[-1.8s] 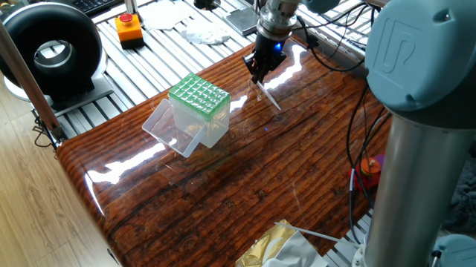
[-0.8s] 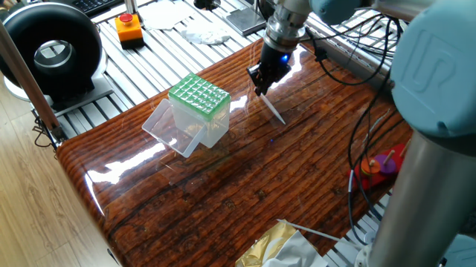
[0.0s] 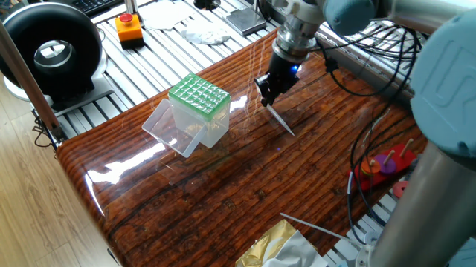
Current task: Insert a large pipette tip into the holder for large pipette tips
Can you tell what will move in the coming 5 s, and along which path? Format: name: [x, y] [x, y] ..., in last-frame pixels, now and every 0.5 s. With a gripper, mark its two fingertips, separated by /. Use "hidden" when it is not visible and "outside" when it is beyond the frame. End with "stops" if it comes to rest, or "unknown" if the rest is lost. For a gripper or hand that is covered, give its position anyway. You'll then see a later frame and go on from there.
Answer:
large translucent pipette tip: [277, 117] [281, 125] [284, 133] [284, 133] [288, 136] [291, 137] [294, 136] stops
gripper: [265, 103]/[268, 103] [270, 116]/[273, 115] [273, 121]/[276, 120] [273, 124]/[278, 122] [277, 129]/[283, 126] [281, 129]/[288, 126] [281, 128]/[289, 124] [284, 128]/[292, 125] [289, 129]/[295, 125] stops

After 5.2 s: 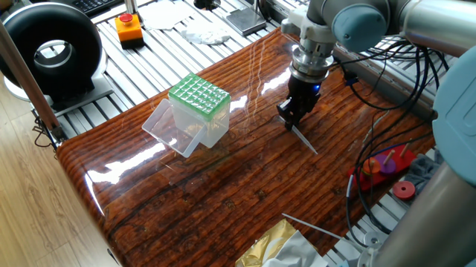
large translucent pipette tip: [297, 133] [301, 124] [288, 128] [288, 128] [290, 127] [290, 127] [292, 127] [292, 126] [292, 125] [291, 123] [289, 122]
gripper: [291, 128]/[297, 125] [286, 131]/[293, 127] [279, 133]/[287, 129] [278, 133]/[286, 128] [279, 131]/[286, 127] [282, 130]/[288, 126] [283, 129]/[289, 126] [284, 129]/[289, 126] [283, 127]/[289, 124] [282, 125]/[287, 122] [277, 122]/[284, 118]

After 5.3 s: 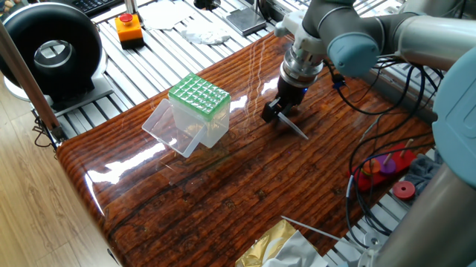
gripper: [274, 121]/[281, 117] [272, 119]/[279, 115] [271, 119]/[278, 115] [270, 119]/[277, 115] [270, 118]/[277, 114] [268, 116]/[276, 112] [271, 110]/[279, 106] [275, 106]/[282, 102] [276, 100]/[282, 97] [271, 101]/[278, 98] [276, 103]/[282, 100]

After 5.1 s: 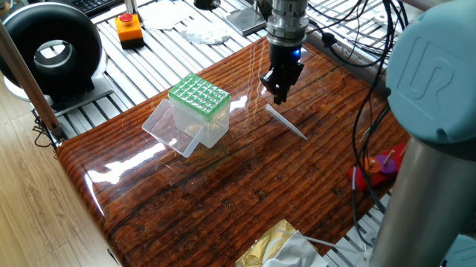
gripper: [278, 103]/[284, 100] [284, 106]/[290, 103] [284, 107]/[290, 104] [292, 113]/[297, 110] [299, 113]/[302, 112] [300, 114]/[304, 113] [292, 116]/[296, 114] [285, 115]/[288, 114] [282, 114]/[285, 113] [279, 114]/[282, 113] [278, 114]/[281, 113]

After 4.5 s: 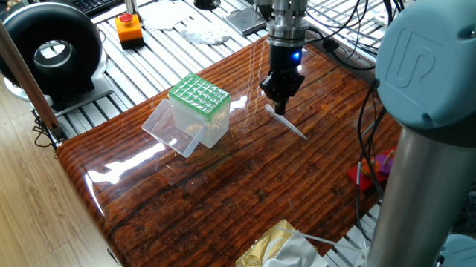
gripper: [279, 114]/[283, 113] [278, 114]/[281, 113] [279, 108]/[282, 107] [278, 103]/[281, 102] [277, 103]/[280, 102] [277, 101]/[281, 100] [281, 97]/[284, 96] [279, 98]/[282, 97] [275, 99]/[278, 97] [272, 99]/[275, 98] [270, 102]/[273, 100]

